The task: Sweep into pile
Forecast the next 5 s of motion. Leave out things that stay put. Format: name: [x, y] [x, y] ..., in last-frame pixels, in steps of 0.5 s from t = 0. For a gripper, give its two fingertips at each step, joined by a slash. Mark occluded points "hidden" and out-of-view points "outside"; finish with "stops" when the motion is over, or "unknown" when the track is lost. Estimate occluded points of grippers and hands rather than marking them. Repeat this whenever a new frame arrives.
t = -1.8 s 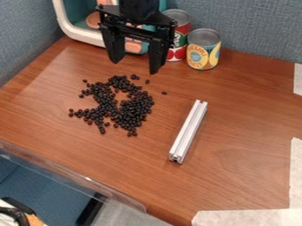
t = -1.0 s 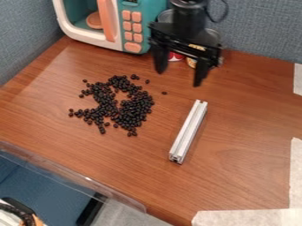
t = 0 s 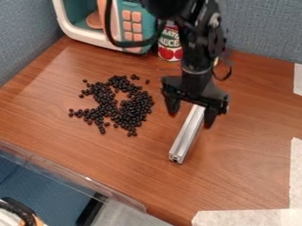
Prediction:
silver aluminum bar: [188, 132] [188, 132] [188, 131] [178, 124] [161, 114] [139, 106] [130, 104] [124, 103] [119, 102] [132, 109] [147, 125]
black beans: [117, 104] [117, 104] [117, 104] [117, 104] [116, 104] [110, 103] [105, 103] [102, 103] [99, 103] stops
black robot gripper: [172, 114]/[207, 128] [179, 121]/[206, 132] [184, 124]/[200, 130] [175, 117]/[189, 124] [158, 108]/[171, 115] [136, 100]/[149, 107] [127, 97]/[140, 104] [122, 96]/[135, 103] [117, 95]/[130, 102] [130, 101]/[143, 109] [145, 116]/[159, 125]

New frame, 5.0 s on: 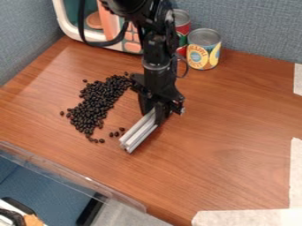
silver aluminum bar: [147, 125] [138, 134] [118, 130] [100, 124] [97, 113] [94, 101] [116, 102] [141, 104] [150, 99] [155, 90] [146, 85]
black robot gripper: [145, 116]/[159, 125] [138, 123]/[150, 133] [119, 120]/[128, 130] [103, 115]/[110, 126] [100, 104]/[108, 115] [97, 93]/[105, 104] [117, 93]/[127, 102] [138, 96]/[152, 103] [144, 95]/[159, 100] [149, 88]/[163, 91] [140, 83]/[155, 86]

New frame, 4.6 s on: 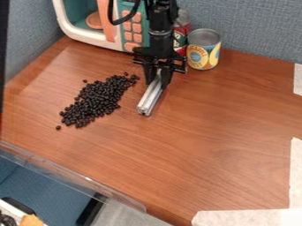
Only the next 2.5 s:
silver aluminum bar: [155, 87] [144, 85] [132, 82] [121, 79] [136, 88] [158, 99]
black beans: [96, 101] [93, 101] [89, 102] [85, 102] stops
black robot gripper: [150, 85]/[164, 89] [137, 82]/[153, 85] [125, 80]/[141, 81] [113, 77]/[129, 78] [129, 85]/[145, 87] [153, 96]/[168, 99]

